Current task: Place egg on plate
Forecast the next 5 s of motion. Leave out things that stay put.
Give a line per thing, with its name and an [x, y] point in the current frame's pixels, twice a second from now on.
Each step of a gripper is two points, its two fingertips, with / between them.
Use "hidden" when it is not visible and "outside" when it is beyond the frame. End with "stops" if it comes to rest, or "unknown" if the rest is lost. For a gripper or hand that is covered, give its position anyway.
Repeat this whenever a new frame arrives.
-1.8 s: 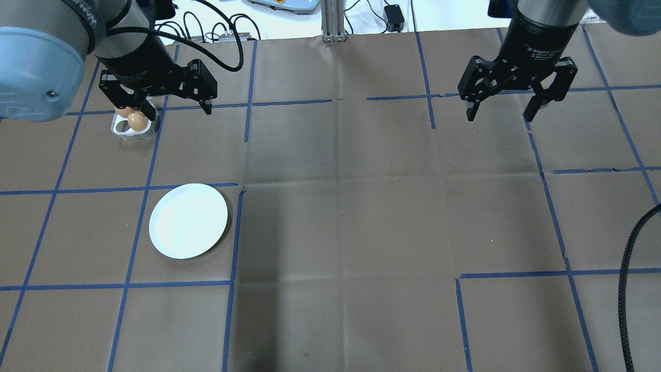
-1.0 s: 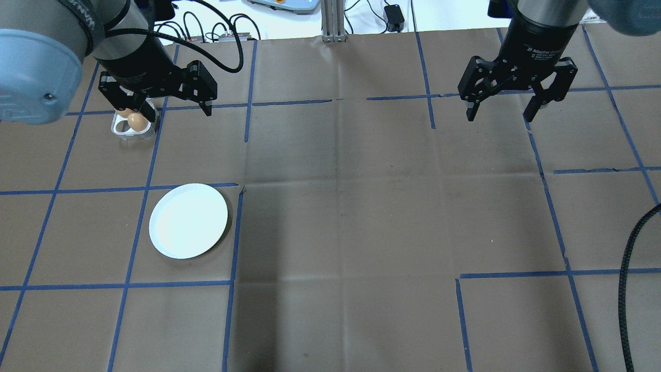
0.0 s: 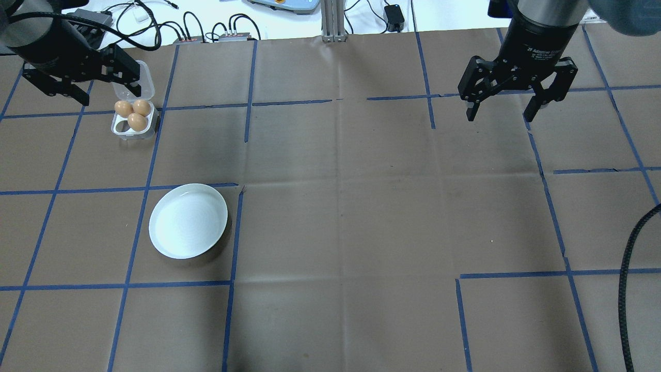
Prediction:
robot's left gripper: [89, 100]/[138, 92] [58, 73]/[103, 70] [63, 76]/[101, 77] [95, 106]/[128, 107] [109, 122]/[141, 123] [112, 124]/[143, 124] [118, 125]/[145, 126] [122, 124]/[145, 124] [127, 121]/[147, 121] [133, 121]/[146, 121] [135, 121]/[141, 121]

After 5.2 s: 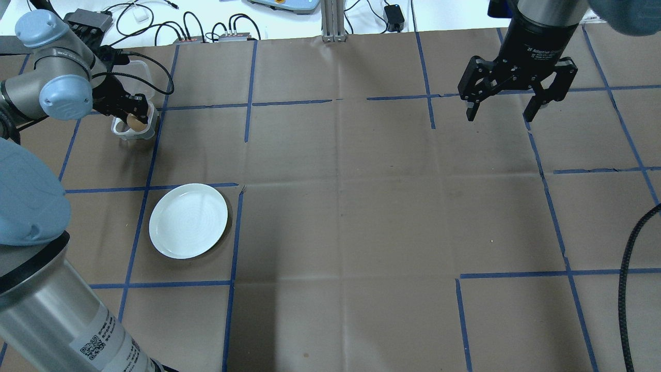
brown egg: [136, 122] [111, 107] [124, 116] [165, 162] [184, 198] [186, 209] [193, 198] [193, 192] stops
robot's left gripper: [132, 118]/[139, 118] [109, 104]/[116, 104] [126, 115]/[133, 115] [170, 171]/[178, 171] [186, 202]/[195, 202] [166, 205]/[203, 203] [155, 187]/[194, 185] [129, 149]/[171, 147] [110, 112]/[152, 110] [83, 88]/[119, 96] [73, 77]/[102, 90]

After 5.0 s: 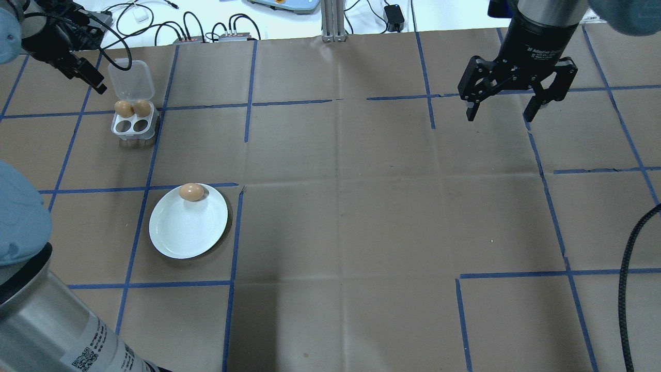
brown egg: [124, 109] [124, 109] [124, 108] [127, 107] [129, 107] [130, 107] [130, 107] [129, 106] [120, 98] [105, 90] [119, 132]
robot's left gripper: [74, 76]/[103, 91] [93, 76]/[106, 99] [111, 87]/[119, 110] [118, 94]/[125, 116] [121, 98]/[127, 118] [123, 101]/[127, 116] [124, 103]/[127, 113] [124, 103]/[126, 111] [116, 94]/[118, 101] [100, 87]/[104, 95] [115, 129]/[122, 134]

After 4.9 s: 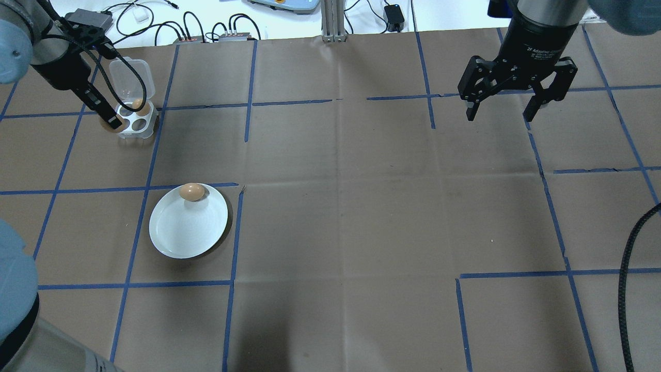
brown egg: [113, 123] [147, 167] [174, 193] [181, 203] [168, 218] [160, 226] stops
robot's left gripper: [110, 118]/[116, 124] [146, 167]/[155, 170] [170, 191]/[181, 191] [164, 200]/[200, 200] [160, 195]/[197, 195] [137, 162]/[177, 162] [121, 118]/[161, 116] [102, 78]/[139, 76] [111, 81]/[144, 79] [125, 100]/[156, 98] [128, 103]/[156, 103]

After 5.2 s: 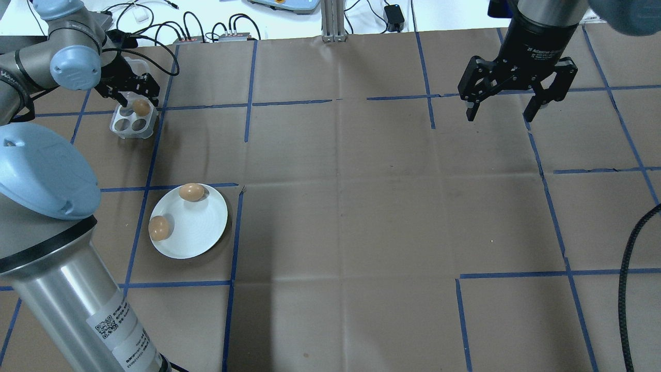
brown egg: [142, 107] [142, 108] [141, 109] [138, 109] [127, 108] [114, 108] [139, 155] [178, 193] [193, 212] [195, 214] [189, 211]
robot's left gripper: [130, 105]/[154, 104] [134, 108]/[152, 107] [136, 109]/[148, 109] [136, 109]/[141, 109] [123, 99]/[126, 99] [112, 108]/[115, 107] [142, 158]/[146, 157] [182, 200]/[185, 200] [185, 216]/[201, 213] [171, 214]/[209, 206] [155, 191]/[196, 183]

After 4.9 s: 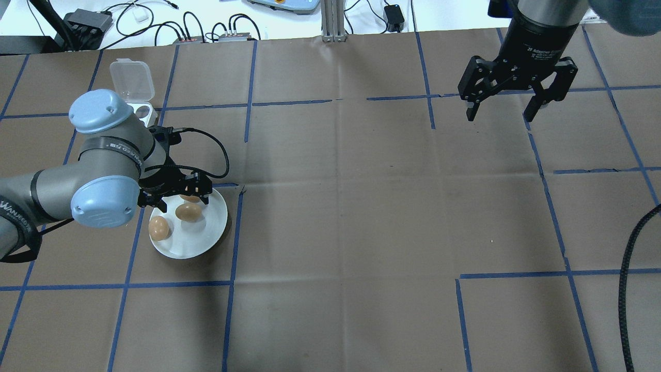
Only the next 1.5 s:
robot's left gripper: [160, 198]/[200, 190] [136, 152]/[182, 142] [149, 125]/[199, 115] [160, 124]/[211, 118]

